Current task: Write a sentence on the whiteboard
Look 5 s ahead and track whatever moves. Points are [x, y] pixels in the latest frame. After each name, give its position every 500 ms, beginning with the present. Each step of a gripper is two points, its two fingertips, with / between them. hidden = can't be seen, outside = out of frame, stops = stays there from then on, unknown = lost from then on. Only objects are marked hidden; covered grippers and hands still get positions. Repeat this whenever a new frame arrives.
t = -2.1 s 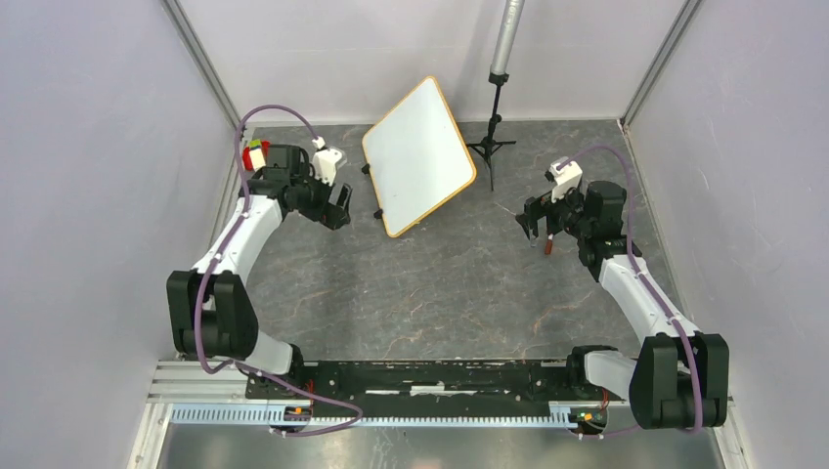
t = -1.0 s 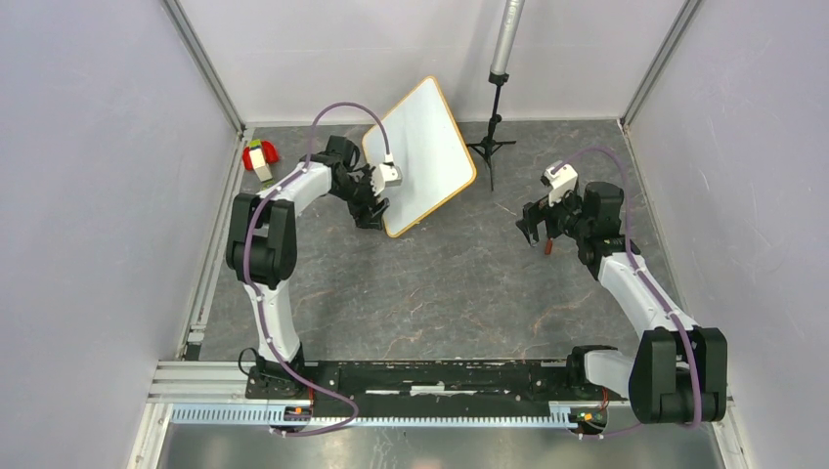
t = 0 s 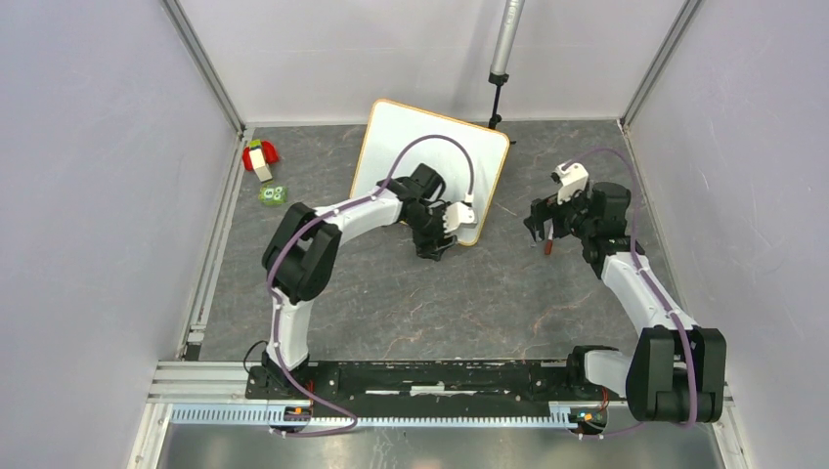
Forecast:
yellow-framed whiteboard: [429, 172] [438, 176] [438, 176] [438, 176] [437, 176] [436, 179] [440, 206] [442, 245] [447, 259] stops
robot's left gripper: [438, 239]/[440, 259] [475, 244]/[479, 265] [410, 196]/[427, 215] [353, 179]/[383, 185] [351, 176]/[382, 182] [351, 176]/[383, 182] [352, 177]/[384, 183] [351, 179]/[383, 184] [349, 177]/[382, 182] [349, 174]/[381, 179] [350, 165]/[382, 170]
robot's right gripper: [526, 219]/[557, 205] [542, 214]/[575, 207] [499, 237]/[524, 223] [470, 245]/[485, 237] [473, 241]/[488, 234] [481, 234]/[482, 233] [494, 260]/[495, 260] [505, 294]/[506, 294] [506, 314]/[507, 313] [491, 321]/[514, 302] [512, 235]/[546, 215]

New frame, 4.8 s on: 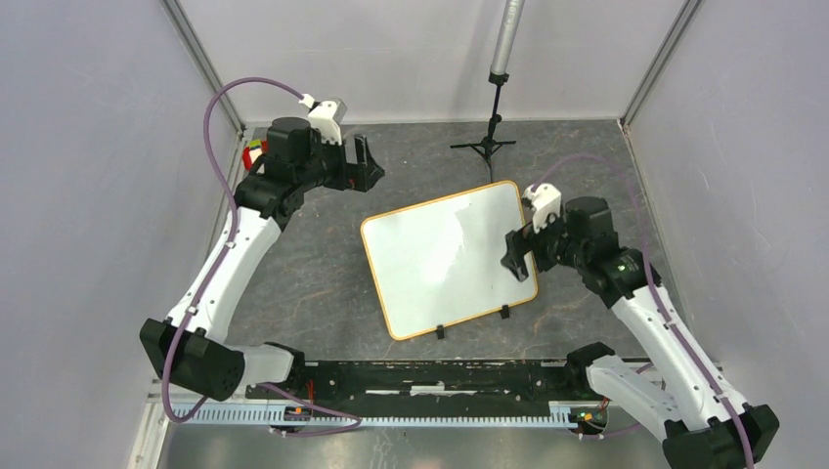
white marker pen: hidden [553, 229] [553, 229] [553, 229] [553, 229] [553, 229] [554, 224] [554, 224] [558, 218] [554, 188] [533, 133]
red marker cap: hidden [548, 246] [548, 246] [548, 246] [548, 246] [548, 246] [561, 242] [561, 241] [564, 237] [558, 210] [533, 162]
robot's left gripper: [350, 165]/[382, 171] [348, 153]/[382, 155] [347, 164]/[380, 167] [321, 168]/[353, 165] [325, 176]/[356, 174] [328, 170]/[358, 169] [322, 157]/[354, 155] [314, 165]/[347, 163] [314, 172]/[346, 169] [320, 177]/[351, 174] [333, 142]/[359, 148]
robot's right gripper: [502, 260]/[532, 238] [527, 220]/[559, 206] [548, 222]/[579, 218] [546, 226]/[579, 220] [547, 238]/[572, 234] [548, 231]/[562, 229] [555, 225]/[555, 225] [555, 224]/[555, 224] [556, 223]/[556, 223] [569, 185]/[569, 185] [534, 136]/[534, 136]

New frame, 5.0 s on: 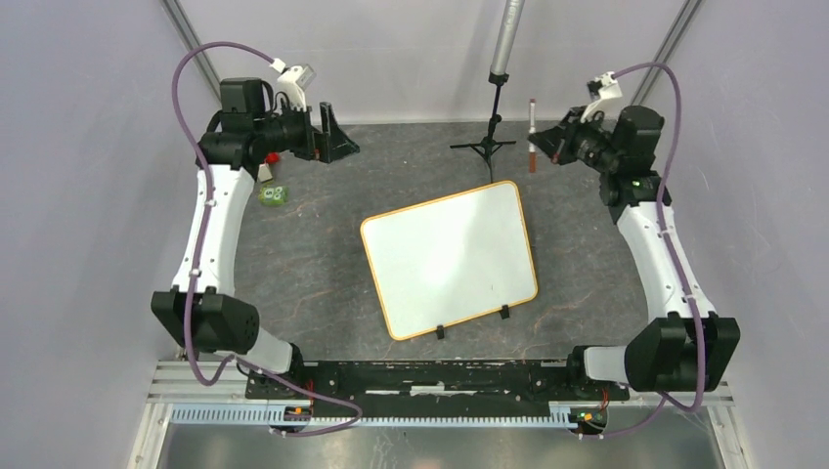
white marker pen: [532, 131] [455, 130] [444, 131] [427, 141] [411, 151] [414, 177] hidden hidden hidden hidden hidden
red marker cap: [532, 161] [455, 162] hidden hidden hidden hidden hidden hidden hidden hidden hidden
robot's left gripper: [333, 141]/[359, 148] [404, 152]/[429, 164] [438, 158]/[457, 164] [443, 160]/[444, 160] [404, 174]/[404, 175] [398, 190]/[398, 191] [409, 205]/[409, 207] stops
robot's right gripper: [532, 135]/[532, 135] [456, 132]/[456, 132] [444, 132]/[444, 132] [437, 132]/[448, 132] [459, 157]/[477, 139] [443, 194]/[450, 178] [424, 206]/[427, 199] [424, 210]/[425, 207] [422, 213]/[424, 210] [421, 213]/[425, 207] [428, 205]/[431, 201]

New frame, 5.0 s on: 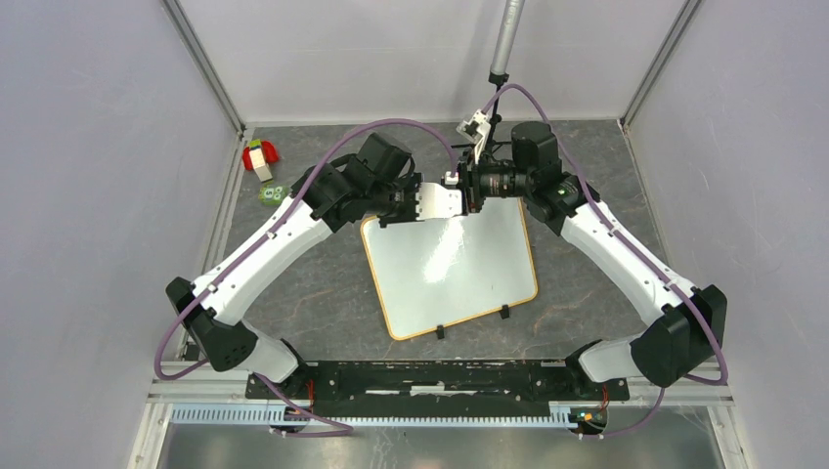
white marker pen: hidden hidden hidden hidden hidden [459, 190] [441, 208] [439, 212] [439, 211] [465, 188] [489, 189]
red marker cap: hidden hidden hidden hidden hidden [427, 189] [409, 210] [407, 215] [407, 214] [387, 202] [340, 188]
robot's left gripper: [414, 208]/[414, 209] [419, 206]/[419, 208] [417, 205]/[417, 206] [417, 205]/[417, 206] [420, 198]/[422, 211] [372, 167]/[389, 198] [401, 200]/[404, 226] [408, 218]/[408, 220] [409, 216]/[409, 218] [391, 206]/[392, 208] [337, 190]/[339, 191]
robot's right gripper: [429, 205]/[431, 200] [429, 200]/[432, 197] [430, 201]/[433, 196] [431, 200]/[433, 196] [432, 199]/[433, 198] [450, 186]/[451, 185] [435, 206]/[435, 204] [431, 211]/[431, 209] [431, 211]/[431, 210] [457, 189]/[457, 187] [487, 187]/[488, 185]

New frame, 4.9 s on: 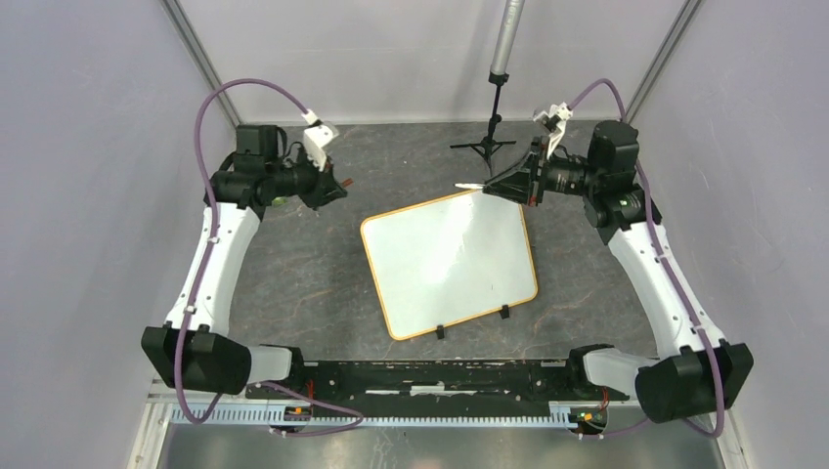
white marker pen: [488, 188] [496, 203] [499, 212] [501, 218] [495, 222] [473, 222] [439, 233] [417, 232] [409, 229] stops
red marker cap: [343, 185] [310, 211] [312, 225] [315, 246] [317, 263] stops
robot's left gripper: [345, 190]/[347, 191] [309, 218]/[311, 218] [310, 233]/[312, 234] [312, 253]/[314, 254] [310, 267]/[317, 269] [312, 230]/[329, 239] [356, 218]/[364, 224] [370, 217]/[371, 218] stops
robot's right gripper: [485, 186]/[485, 184] [492, 201]/[493, 198] [494, 210]/[495, 208] [498, 215]/[499, 213] [490, 221]/[491, 219] [469, 223]/[469, 221] [431, 228]/[432, 225] [409, 231]/[410, 229] [396, 228]/[397, 225] stops

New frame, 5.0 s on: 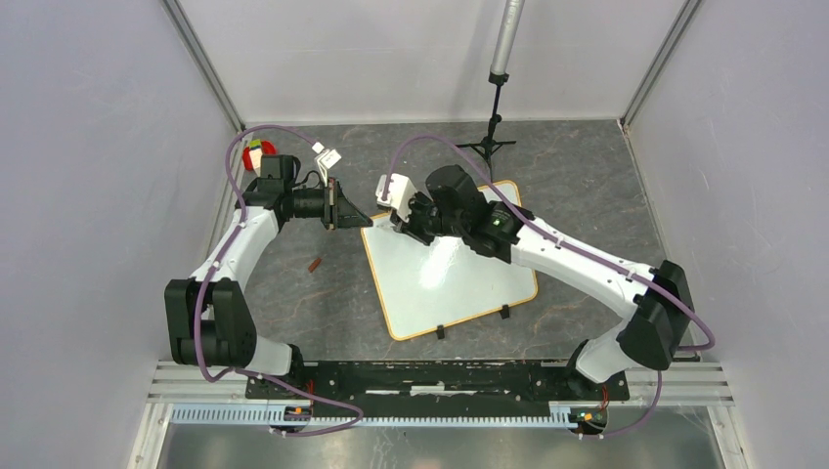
white marker pen: [403, 227] [399, 230] [402, 236] [407, 243] [406, 247] [405, 246] [409, 242] [413, 237] [418, 240] [420, 236] [425, 241]
robot's right gripper: [396, 225]/[397, 223] [391, 229]/[392, 226] [395, 238]/[396, 235] [402, 243]/[403, 240] [391, 251]/[392, 248] [400, 237]/[401, 235] [406, 239]/[406, 236] [406, 238]/[407, 235] [410, 245]/[411, 242] [411, 239]/[411, 236] [415, 239]/[416, 236]

